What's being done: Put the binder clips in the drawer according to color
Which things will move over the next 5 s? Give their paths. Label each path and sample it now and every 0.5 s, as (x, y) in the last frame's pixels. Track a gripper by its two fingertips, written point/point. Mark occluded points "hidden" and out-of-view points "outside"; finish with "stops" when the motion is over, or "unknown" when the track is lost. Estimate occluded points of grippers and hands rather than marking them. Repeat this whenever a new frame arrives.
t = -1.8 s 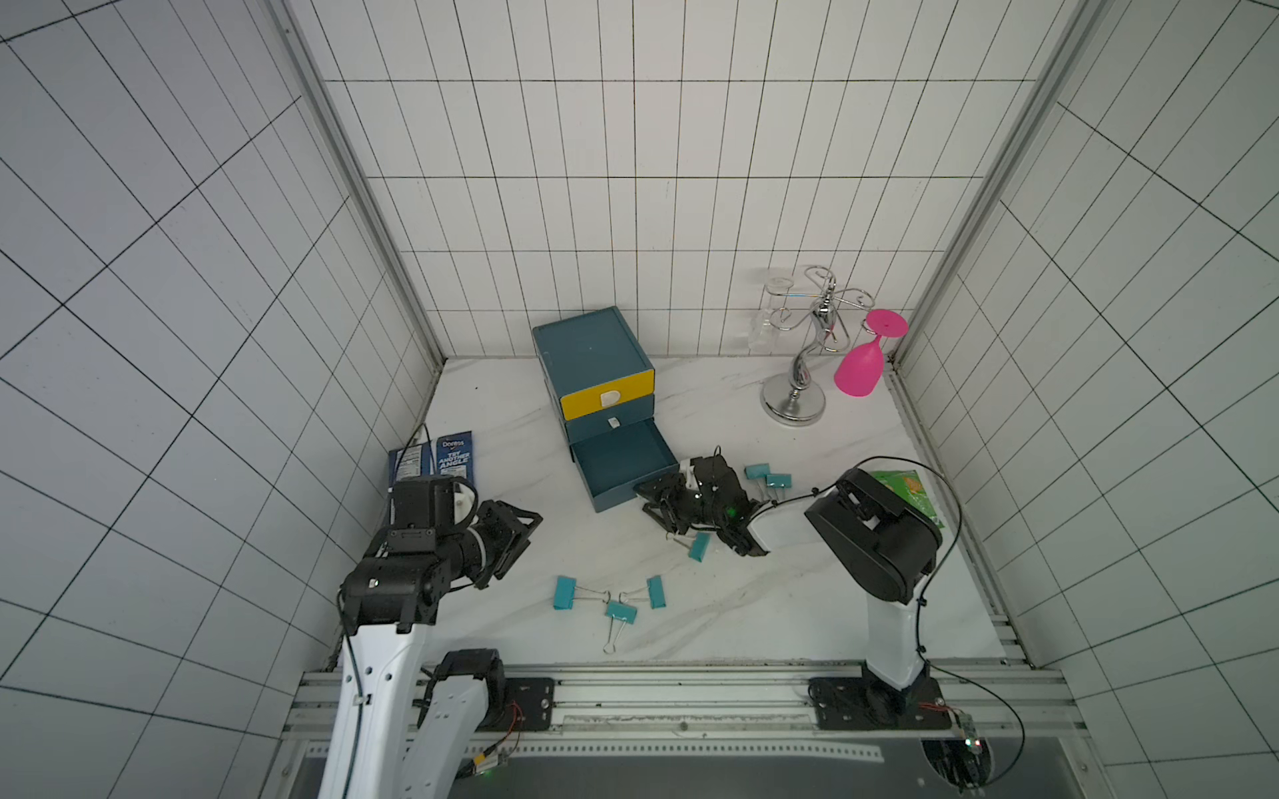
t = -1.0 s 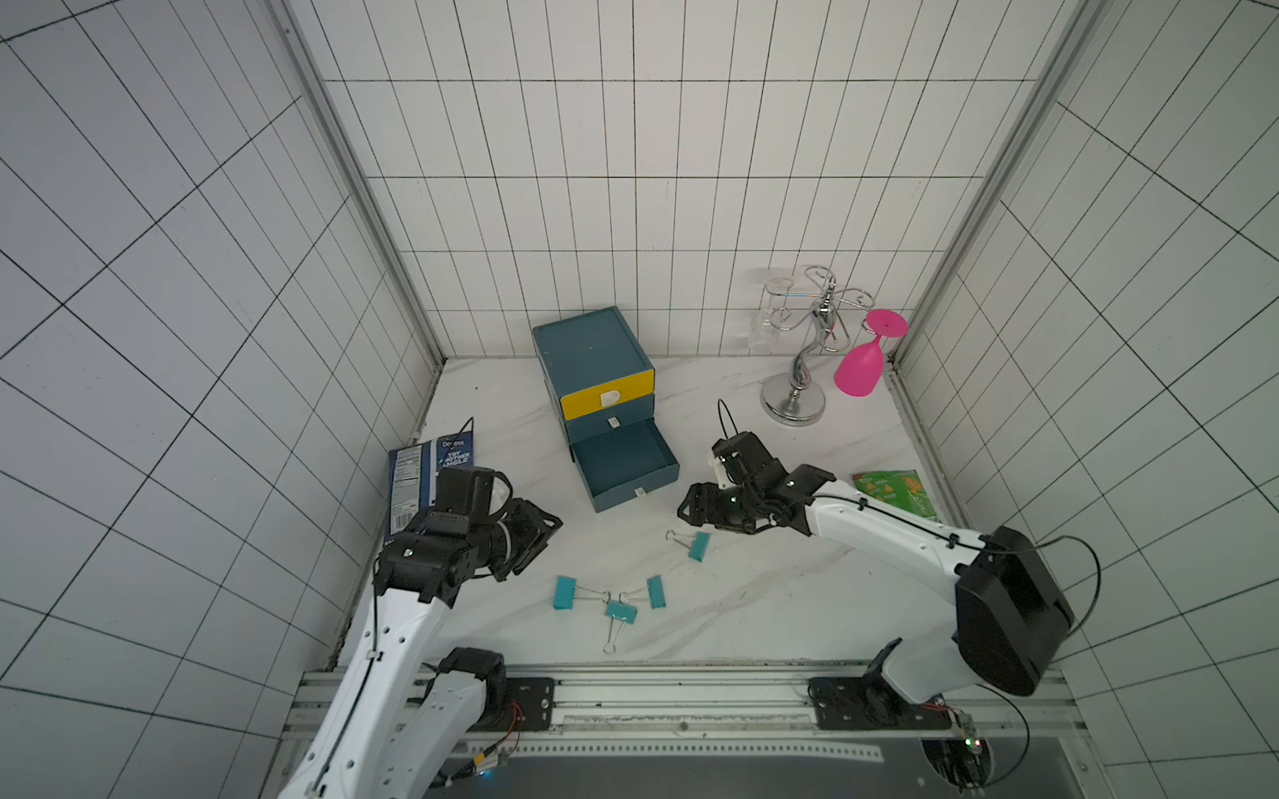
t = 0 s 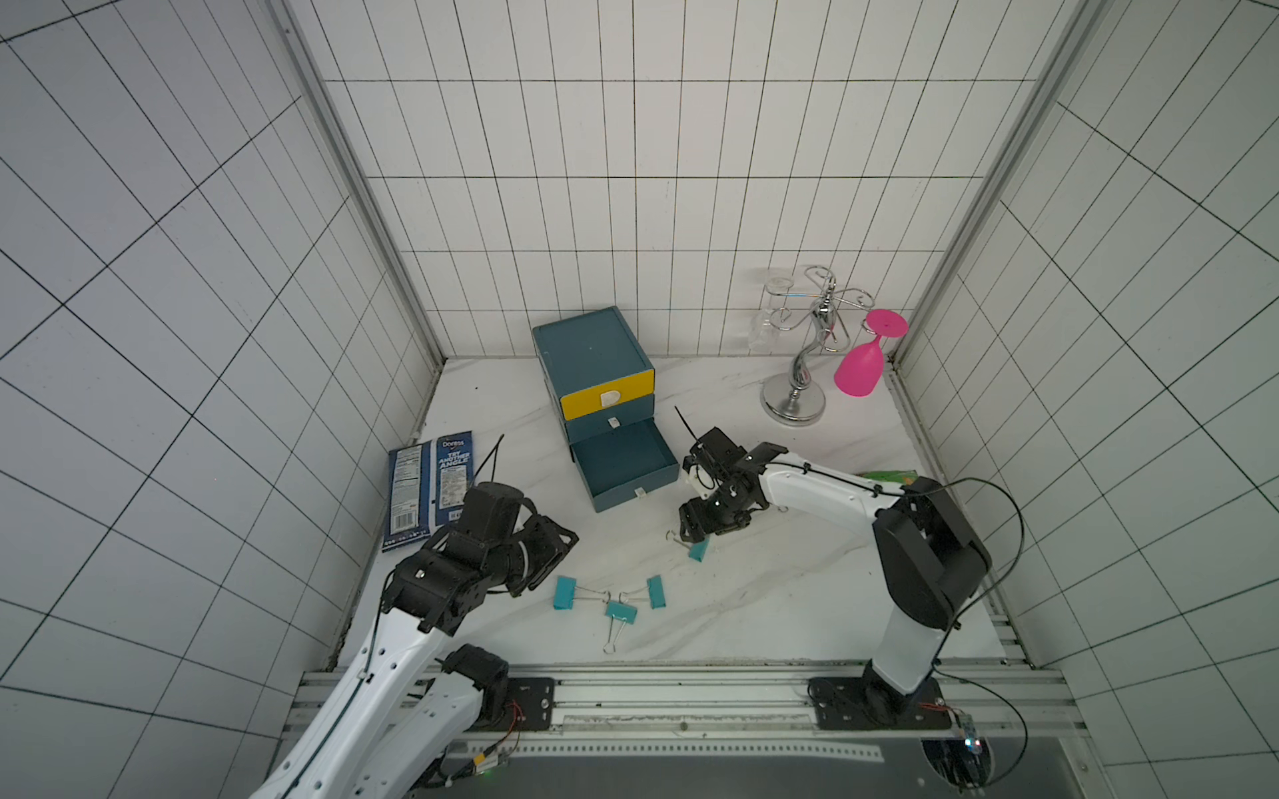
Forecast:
teal binder clip: (697, 545) (697, 545) (692, 552) hidden hidden hidden hidden hidden (652, 457) (650, 460) hidden
robot's right gripper: (682, 538)/(712, 529) (678, 539)/(706, 530) (678, 560)/(705, 549) (681, 571)/(710, 555) (678, 575)/(706, 556) (684, 571)/(704, 557) (685, 547)/(707, 534) (664, 472)/(687, 464) (644, 457)/(672, 449) (655, 469)/(684, 461) (656, 527)/(682, 516)

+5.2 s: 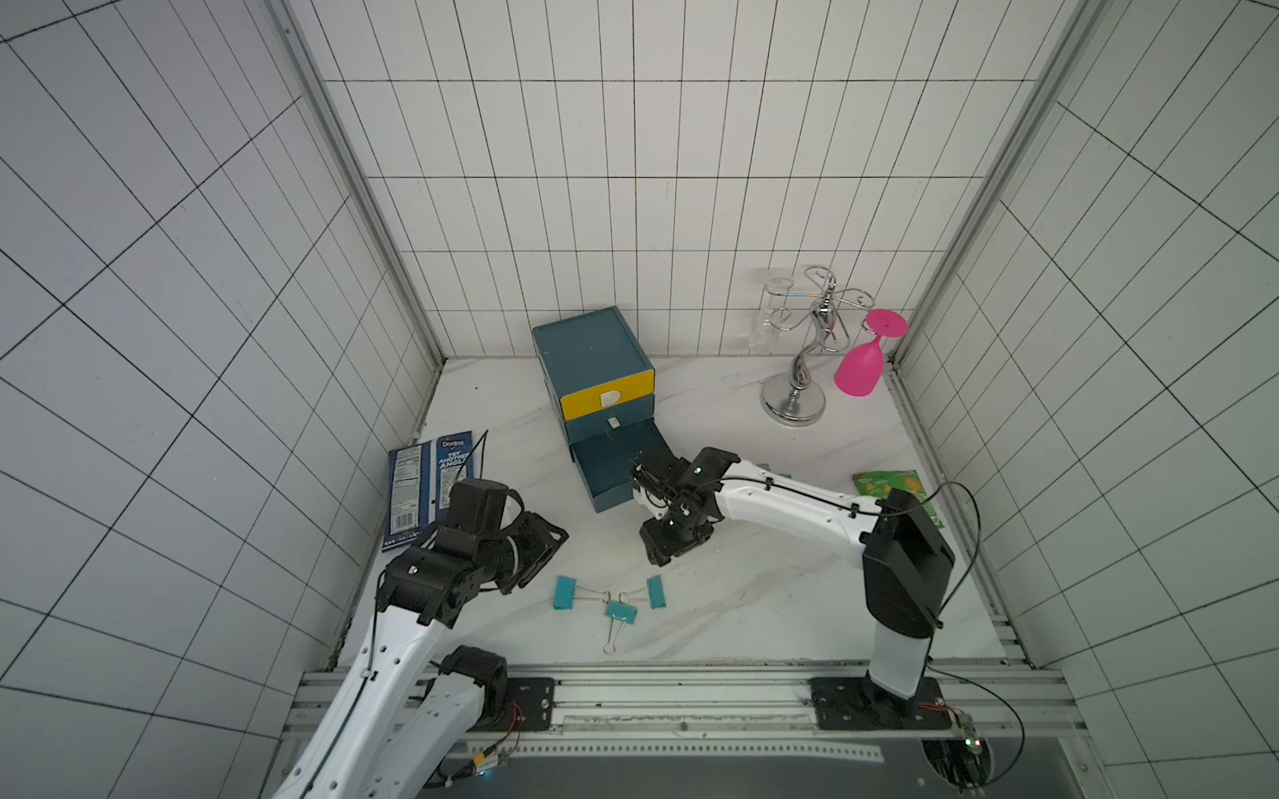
teal binder clip: (653, 593) (653, 593) (653, 593) (671, 581) (694, 567) (698, 570) (684, 568) (680, 565) (681, 565) (681, 565) hidden
robot's right gripper: (651, 560)/(675, 547) (650, 595)/(669, 583) (657, 595)/(671, 587) (676, 581)/(683, 579) (700, 566)/(709, 568) (690, 567)/(711, 574) (659, 566)/(679, 573) (672, 561)/(706, 557) (669, 559)/(701, 544) (666, 574)/(696, 557) (670, 589)/(698, 569)

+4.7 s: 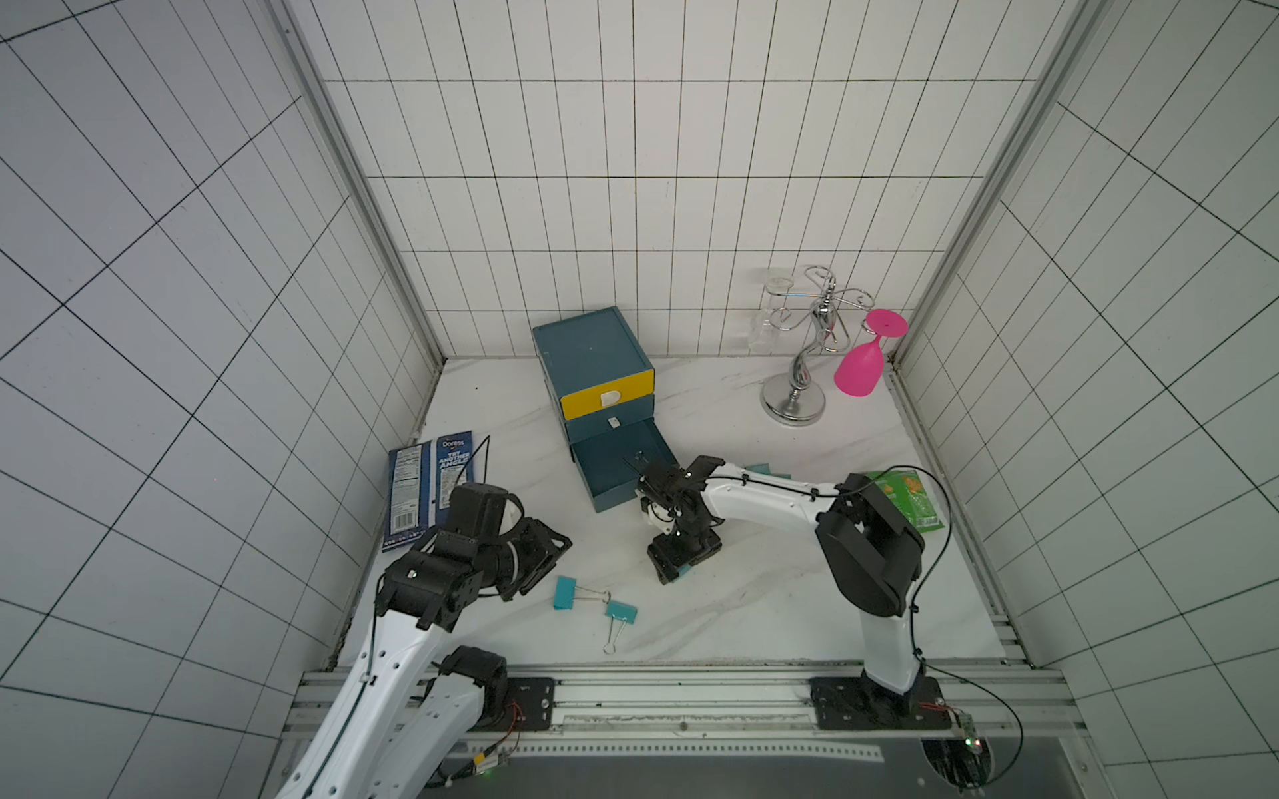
teal binder clip: (681, 565) hidden hidden hidden hidden (630, 477) hidden (626, 475) stops
robot's left gripper: (554, 560)/(570, 542) (554, 560)/(570, 542) (555, 559)/(571, 540) (560, 549)/(576, 531) (559, 540)/(575, 522) (557, 539)/(573, 522) (558, 554)/(574, 536) (562, 593)/(581, 578) (585, 596)/(614, 592) (607, 589)/(638, 592) (611, 596)/(642, 600)
robot's right gripper: (663, 582)/(692, 564) (672, 587)/(698, 569) (669, 575)/(691, 560) (655, 531)/(678, 517) (623, 470)/(647, 460) (618, 463)/(654, 453) (630, 526)/(662, 512) (651, 590)/(687, 573) (699, 587)/(741, 580) (710, 582)/(753, 579) (714, 579)/(757, 576)

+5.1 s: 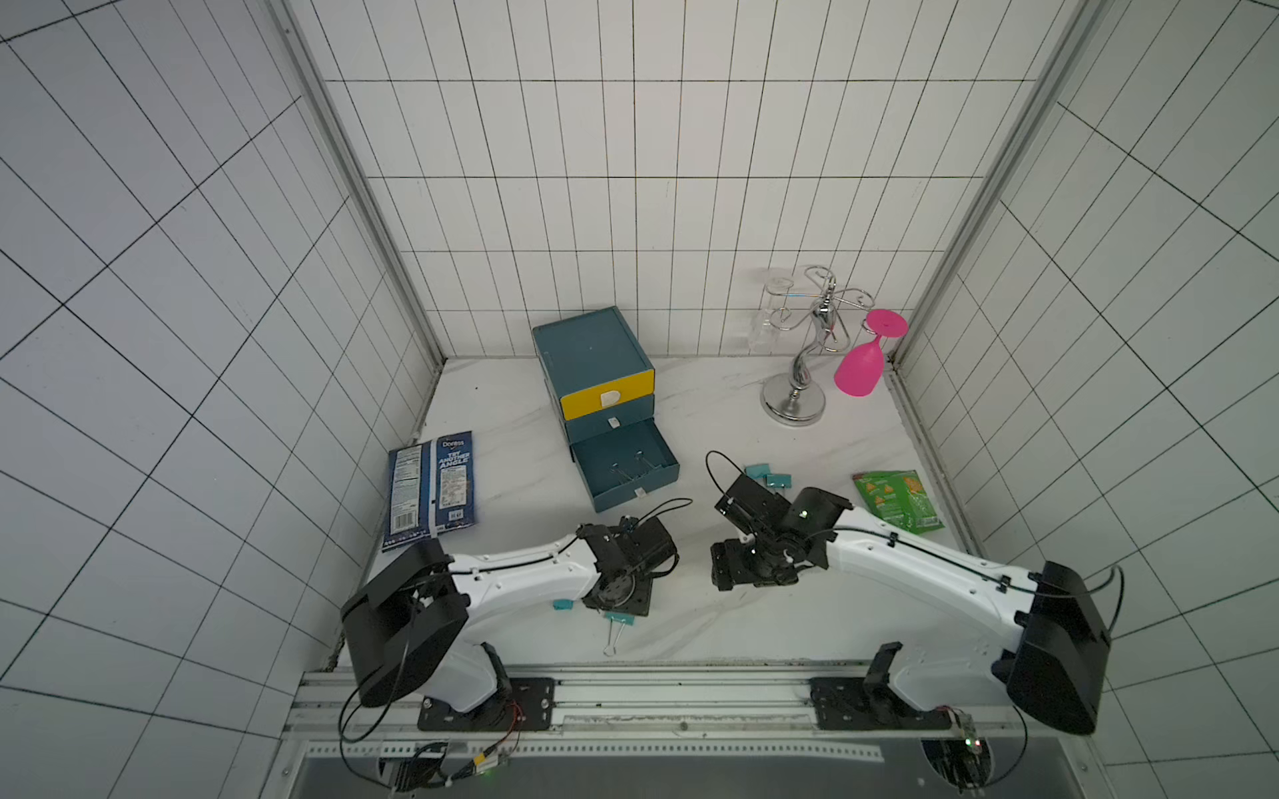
teal binder clip: (620, 615) (618, 617) (614, 621) (610, 623) (608, 625) (611, 581) (597, 502) (612, 472) (620, 465) hidden hidden
robot's left gripper: (609, 597)/(640, 601) (603, 603)/(634, 608) (605, 609)/(637, 615) (600, 612)/(634, 620) (602, 615)/(629, 622) (607, 566)/(635, 570) (582, 485)/(609, 484) (594, 446)/(620, 451) (605, 432)/(629, 441) (607, 422)/(639, 432) (575, 451)/(611, 453)
robot's right gripper: (714, 579)/(758, 576) (716, 579)/(760, 575) (717, 578)/(760, 574) (713, 573)/(756, 568) (713, 570)/(756, 566) (718, 553)/(760, 553) (722, 540)/(763, 542) (726, 536)/(766, 539) (731, 528)/(770, 533) (730, 522)/(769, 527) (723, 517)/(761, 520)

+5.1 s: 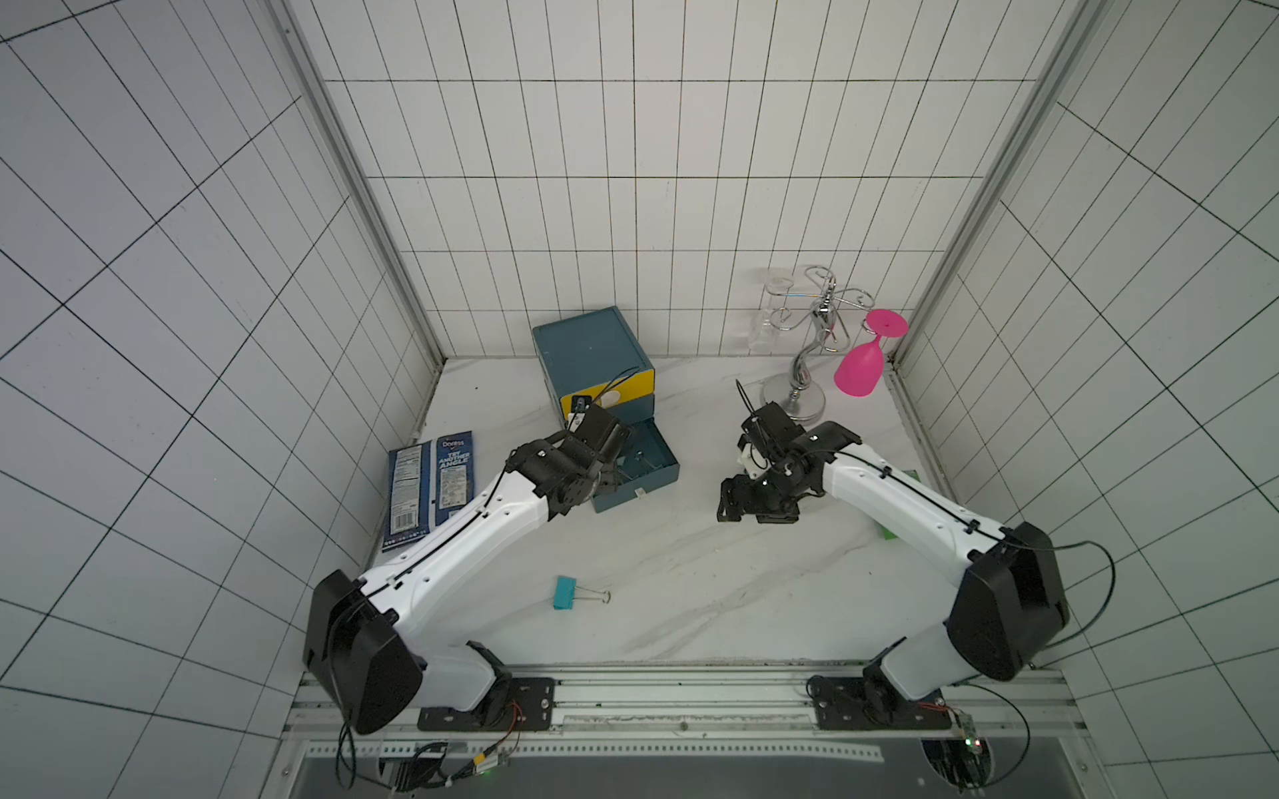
teal binder clip: (570, 593) (570, 593) (570, 593) (571, 592) (572, 591) (574, 583) (576, 580) (580, 576) (581, 546) (586, 510) (593, 474)
robot's left gripper: (567, 467)/(602, 466) (537, 558)/(569, 543) (556, 613)/(583, 583) (552, 614)/(575, 578) (557, 607)/(579, 572) (555, 588)/(578, 557) (558, 588)/(580, 562) (563, 584)/(583, 564) (562, 543)/(582, 523) (566, 510)/(585, 490) (574, 475)/(590, 455)
robot's right gripper: (718, 519)/(755, 520) (666, 551)/(701, 540) (670, 557)/(706, 546) (679, 556)/(716, 546) (685, 549)/(722, 540) (690, 543)/(727, 535) (697, 539)/(733, 532) (701, 541)/(737, 534) (712, 539)/(749, 534) (728, 534)/(765, 534) (738, 530)/(775, 533)

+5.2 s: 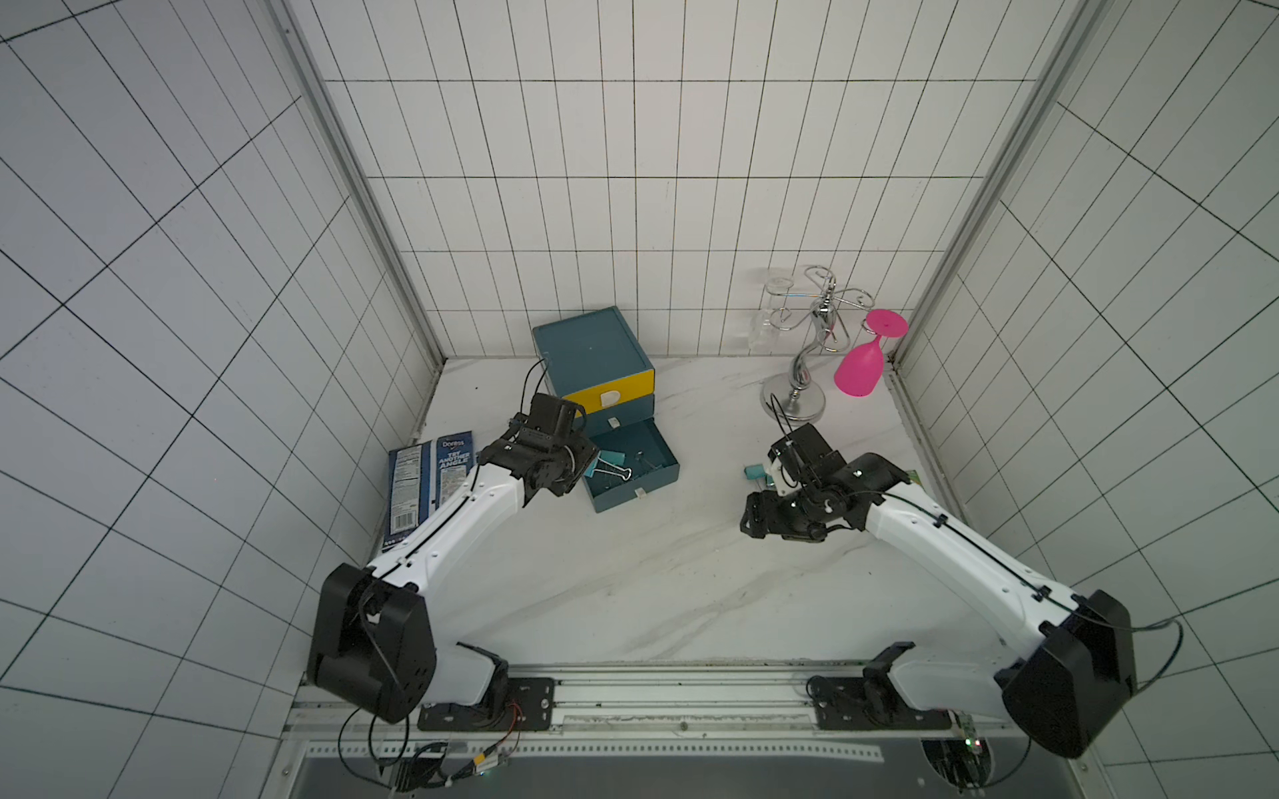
robot's left gripper: (576, 468)/(591, 447) (580, 449)/(591, 427) (592, 453)/(605, 423) (593, 466)/(610, 435) (579, 498)/(606, 474) (557, 532)/(587, 511) stops
robot's right gripper: (742, 527)/(780, 531) (750, 525)/(788, 530) (753, 522)/(793, 529) (760, 514)/(802, 524) (776, 494)/(815, 509) (797, 500)/(800, 501) (786, 504)/(787, 505) (779, 504)/(780, 504) (773, 505)/(774, 506) (766, 505)/(767, 505) (762, 500)/(763, 500)

